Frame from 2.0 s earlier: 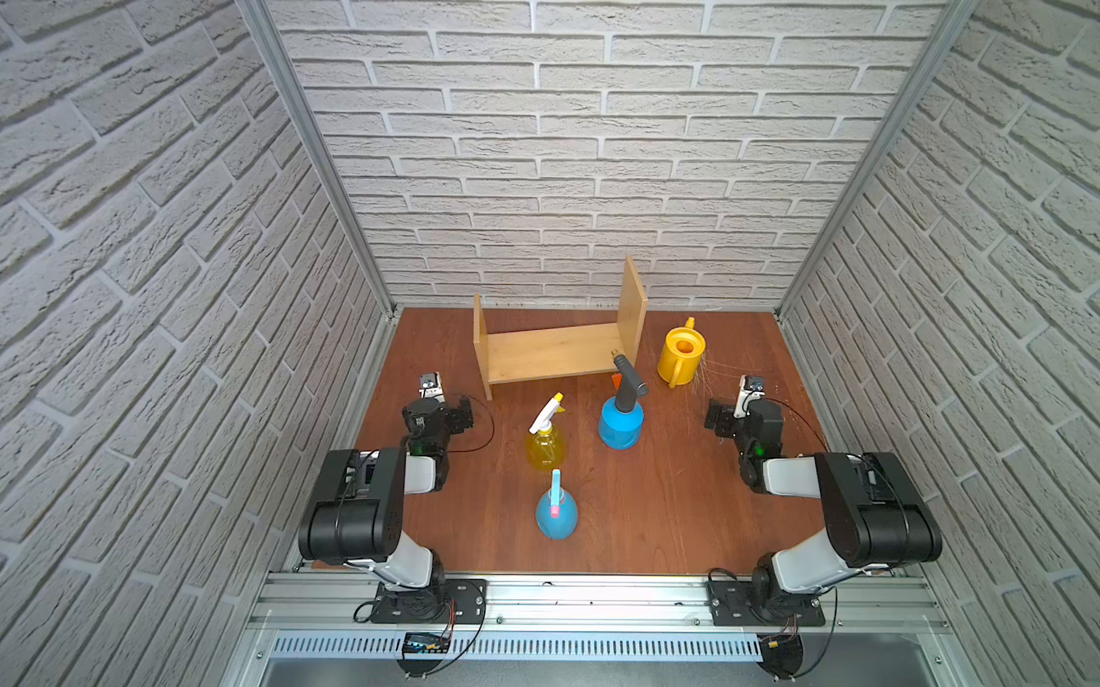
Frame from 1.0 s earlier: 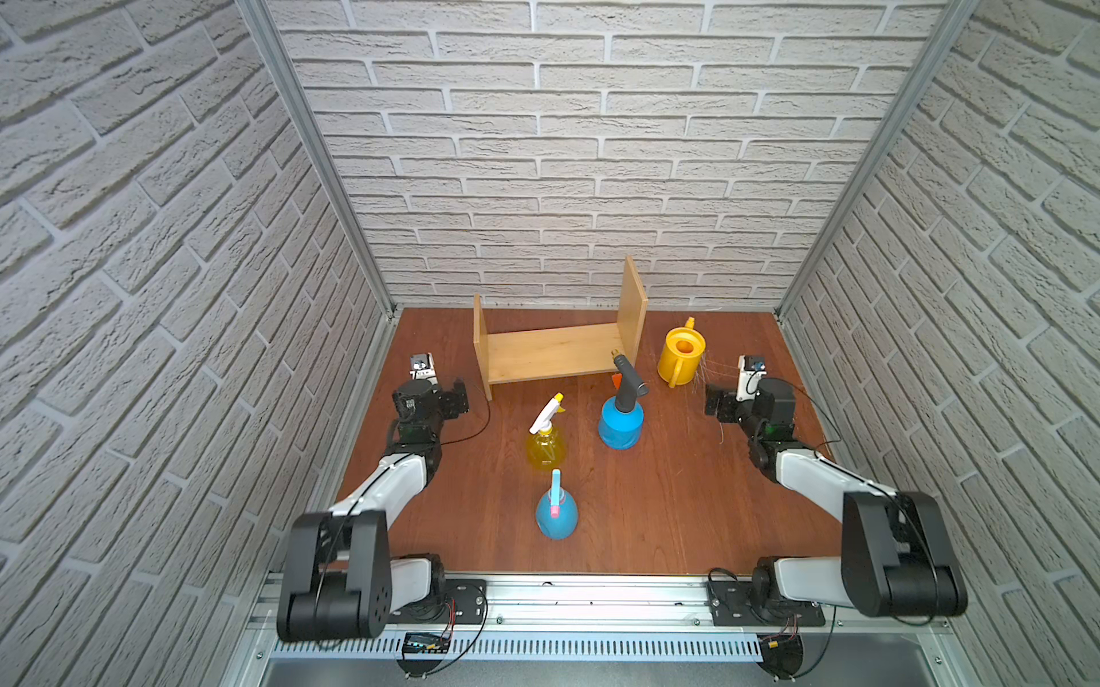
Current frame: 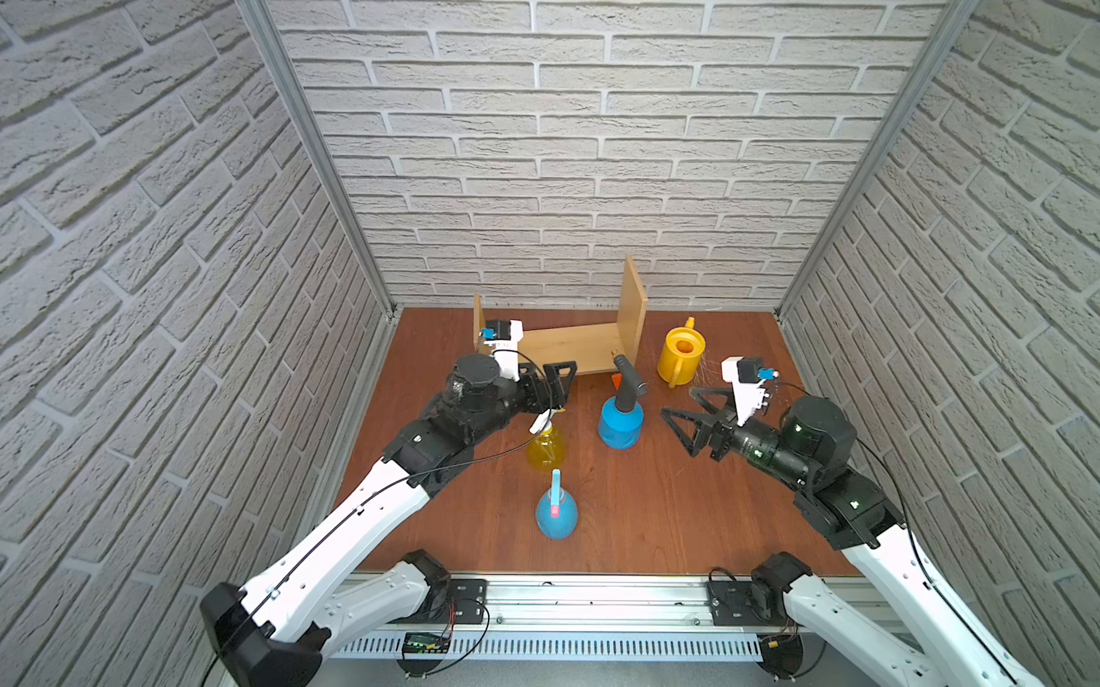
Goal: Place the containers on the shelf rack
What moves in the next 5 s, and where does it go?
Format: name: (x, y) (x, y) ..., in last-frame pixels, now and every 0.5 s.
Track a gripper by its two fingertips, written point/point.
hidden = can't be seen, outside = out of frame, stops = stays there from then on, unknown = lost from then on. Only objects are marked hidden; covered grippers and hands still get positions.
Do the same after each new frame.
blue pump sprayer with black handle: (624, 407) (624, 407) (624, 407) (630, 409) (641, 416) (629, 431) (626, 433) (634, 435) (596, 357) (538, 302) (524, 309)
robot's left gripper: (533, 366)/(572, 365) (539, 363)/(579, 359) (532, 358)/(573, 356) (557, 359)/(596, 381) (603, 373)/(624, 417) (638, 380)/(650, 414) (651, 397)/(654, 414) (656, 394)/(658, 408) (603, 320)/(614, 333) (532, 262)/(548, 267) (518, 278)/(532, 280)
robot's right gripper: (663, 408)/(690, 390) (630, 410)/(664, 396) (628, 386)/(639, 382) (634, 390)/(645, 382) (668, 395)/(674, 384) (666, 405)/(668, 392) (665, 403)/(666, 390) (671, 407)/(673, 376) (705, 370)/(737, 353) (673, 352)/(701, 352) (667, 344)/(696, 339)

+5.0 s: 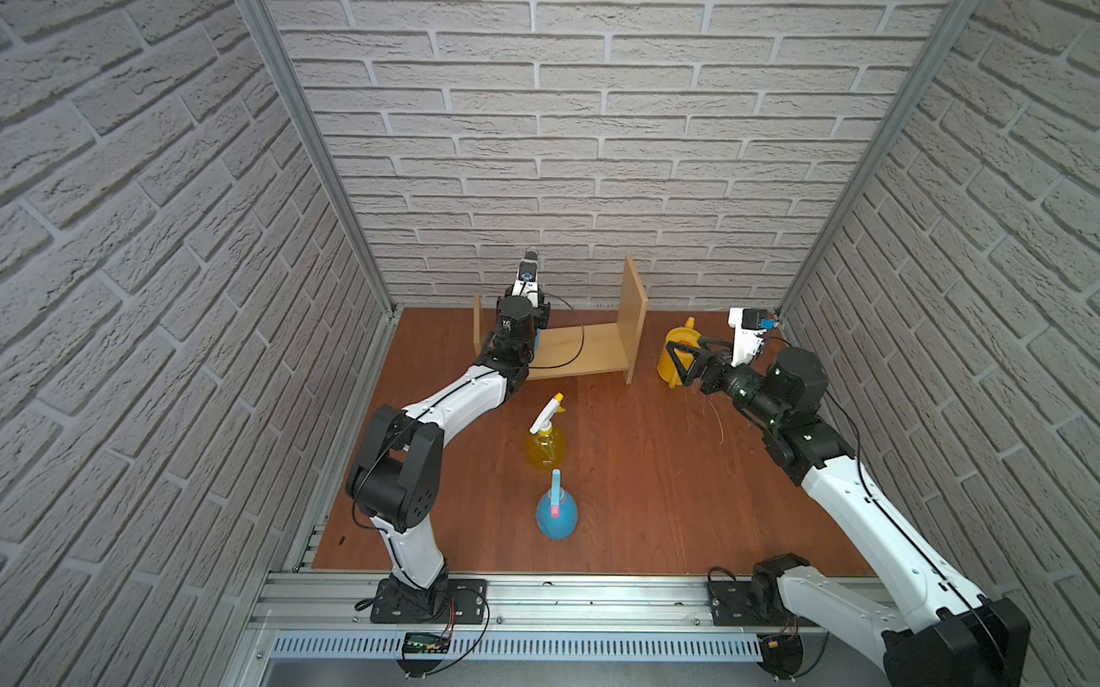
robot's left gripper: (518, 278)/(532, 280) (504, 279)/(518, 279) (495, 283)/(516, 281) (478, 279)/(518, 274) (472, 293)/(521, 293) (503, 366)/(538, 360) (549, 381)/(586, 382) (505, 410)/(546, 419) (520, 414)/(544, 422) (531, 417)/(548, 427) (540, 421)/(549, 426)
robot's right gripper: (667, 344)/(696, 339) (665, 343)/(694, 337) (663, 346)/(692, 340) (665, 345)/(694, 339) (670, 359)/(698, 351) (637, 387)/(662, 383) (627, 416)/(653, 415) (594, 425)/(617, 413) (591, 421)/(614, 411) stops

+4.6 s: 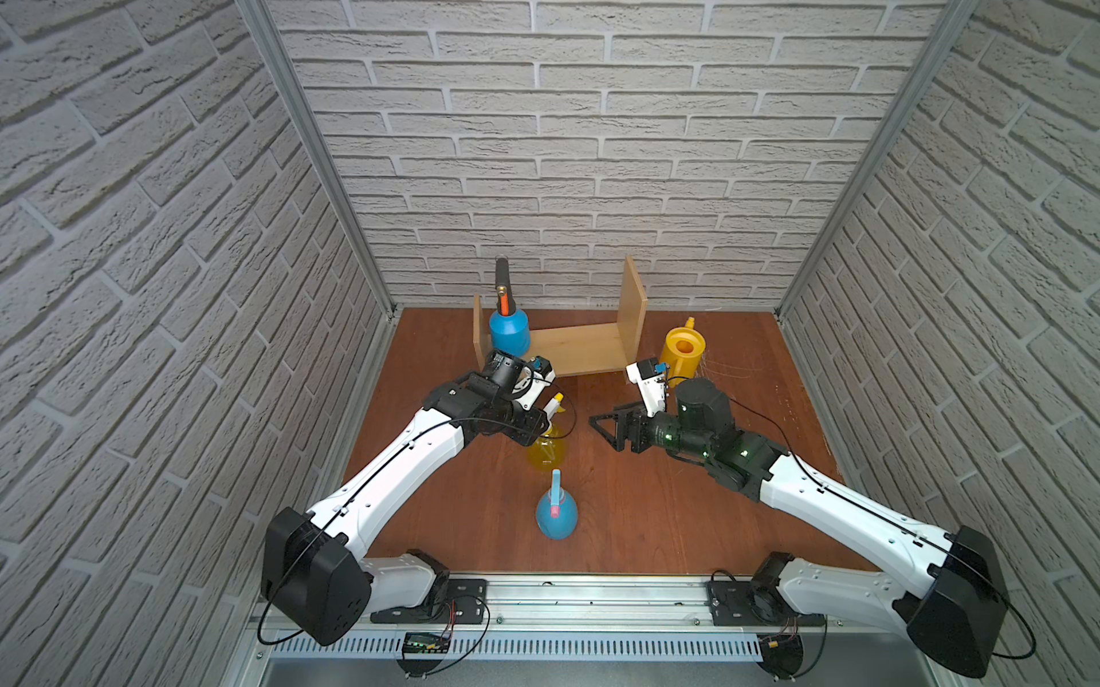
yellow spray bottle: (547, 436) (552, 436) (565, 432) (594, 429) (611, 441) (615, 449) (621, 454) (620, 437) (600, 399) (576, 362) (576, 333)
robot's left gripper: (533, 418)/(548, 426) (541, 421)/(549, 426) (550, 418)/(554, 422) (582, 414)/(582, 421) (598, 422)/(597, 430) (602, 426)/(602, 434) (600, 403)/(604, 435) (541, 363)/(579, 387) (497, 362)/(539, 362) (476, 366)/(520, 361) (457, 377)/(502, 371)
robot's right gripper: (590, 419)/(613, 409) (592, 414)/(615, 404) (613, 407)/(639, 393) (643, 433)/(655, 400) (627, 440)/(633, 410) (612, 433)/(613, 423) (617, 434)/(619, 425) (638, 413)/(642, 407) (609, 381)/(615, 376) (577, 339)/(584, 335) (571, 298)/(579, 297)

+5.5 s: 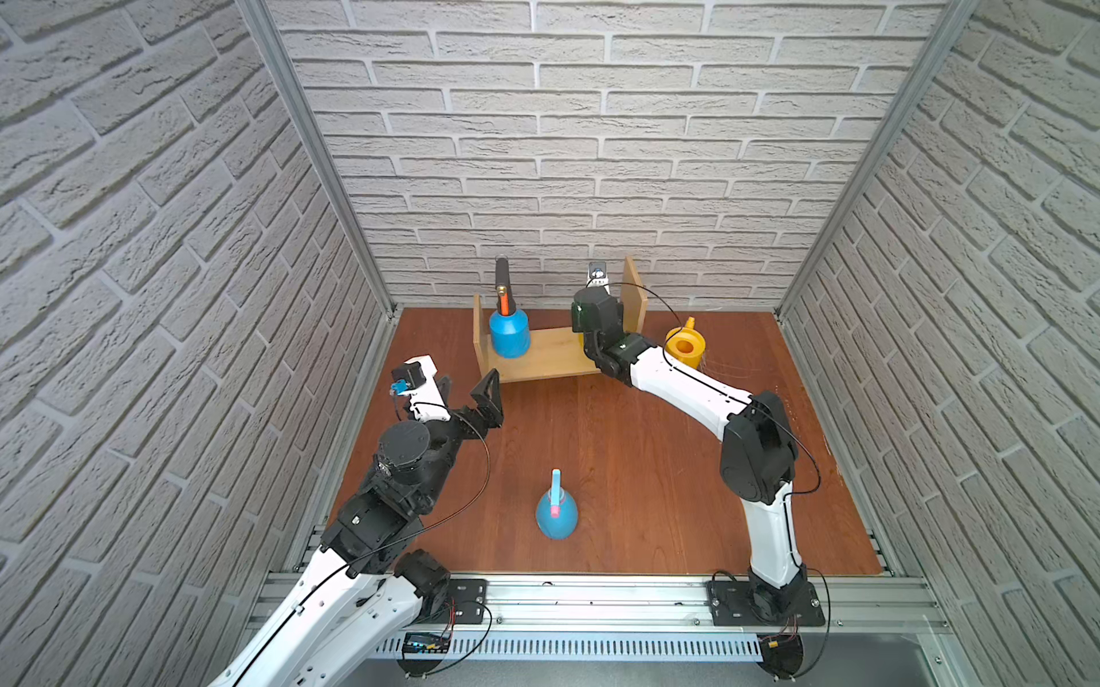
robot's left gripper: (451, 379)/(496, 373) (450, 381)/(496, 376) (450, 383)/(495, 376) (452, 385)/(496, 377) (453, 385)/(496, 377) (459, 385)/(502, 379) (488, 385)/(530, 385) (499, 390)/(540, 387) (476, 395)/(517, 385) (467, 403)/(507, 390) (466, 407)/(505, 392)
robot's right gripper: (591, 294)/(598, 294) (584, 294)/(591, 294) (590, 293)/(600, 294) (582, 294)/(597, 294) (568, 303)/(606, 300) (577, 313)/(617, 305) (586, 380)/(615, 360) (567, 477)/(589, 437) (542, 506)/(584, 472) (546, 510)/(580, 479) (553, 507)/(573, 490)

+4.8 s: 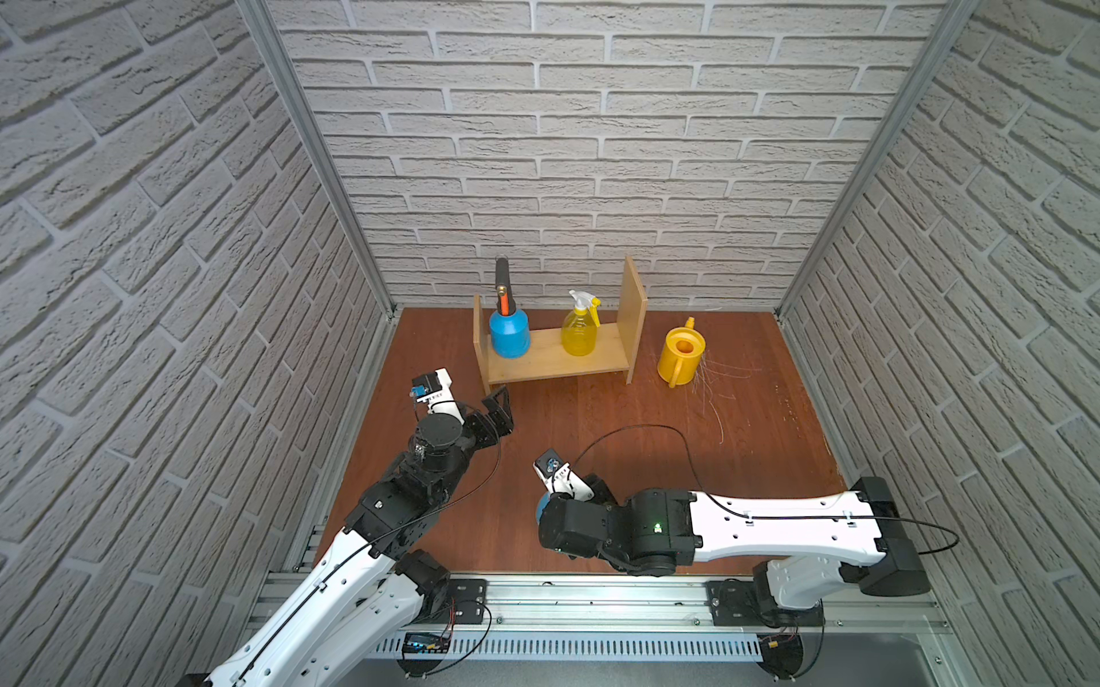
light blue spray bottle with pink collar: (557, 508) (562, 507) (572, 503) (583, 477) (602, 441) (583, 402) (552, 361) (546, 344) stops
robot's left gripper: (466, 405)/(505, 391) (466, 408)/(504, 392) (466, 408)/(504, 392) (468, 408)/(506, 392) (469, 405)/(509, 391) (470, 404)/(511, 392) (453, 413)/(495, 399) stops
robot's right gripper: (545, 512)/(573, 487) (562, 504)/(577, 492) (573, 494)/(580, 488) (598, 469)/(605, 464) (622, 431)/(630, 427) (610, 392)/(617, 388) (555, 336)/(562, 332) (548, 326)/(555, 322) (544, 321)/(551, 318) (541, 319)/(551, 314) (533, 325)/(557, 312)

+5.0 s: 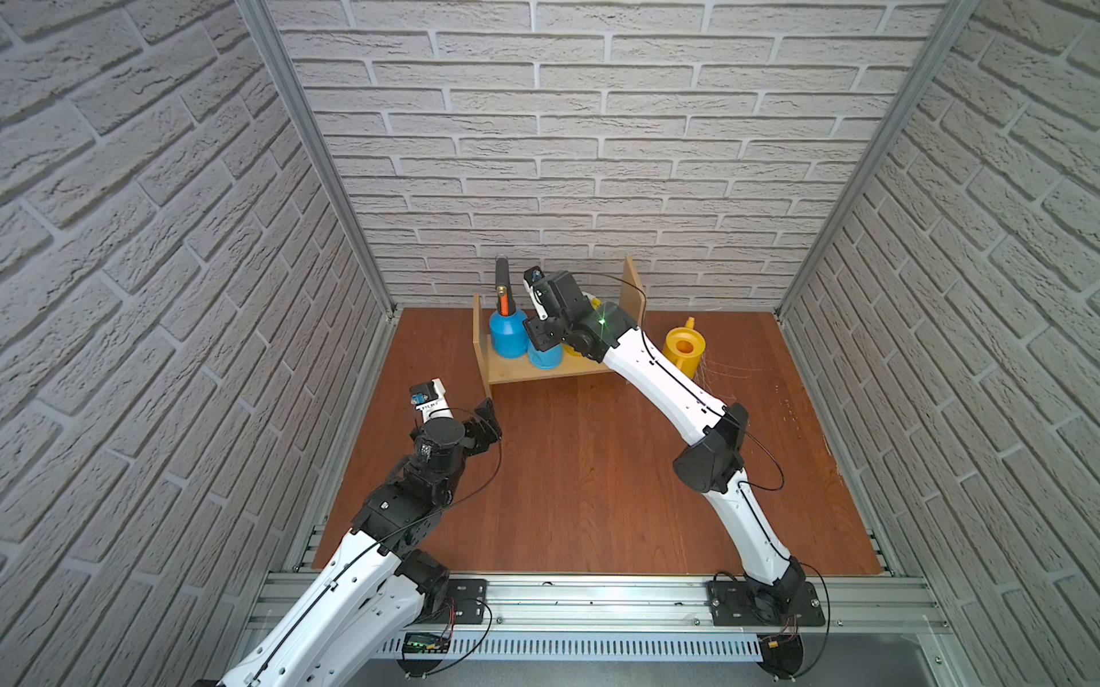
yellow watering can: (682, 354) (682, 354) (682, 354) (682, 354) (682, 354) (682, 354) (683, 354) (686, 360) (699, 373) (698, 404) (657, 435)
robot's left gripper: (446, 417)/(489, 402) (446, 416)/(489, 402) (462, 411)/(504, 400) (505, 406)/(542, 401) (551, 405)/(586, 405) (553, 408)/(589, 408) (544, 404)/(581, 405) (536, 403)/(574, 403) (518, 402)/(558, 402) (490, 403)/(532, 400) (476, 409)/(518, 399)
robot's right gripper: (533, 325)/(557, 312) (531, 313)/(561, 297) (580, 358)/(608, 337) (657, 410)/(699, 406) (701, 417)/(738, 437) (672, 364)/(703, 378) (670, 356)/(693, 367) (674, 361)/(685, 365) (692, 387)/(700, 389) (709, 424)/(717, 427) (662, 464)/(670, 463)

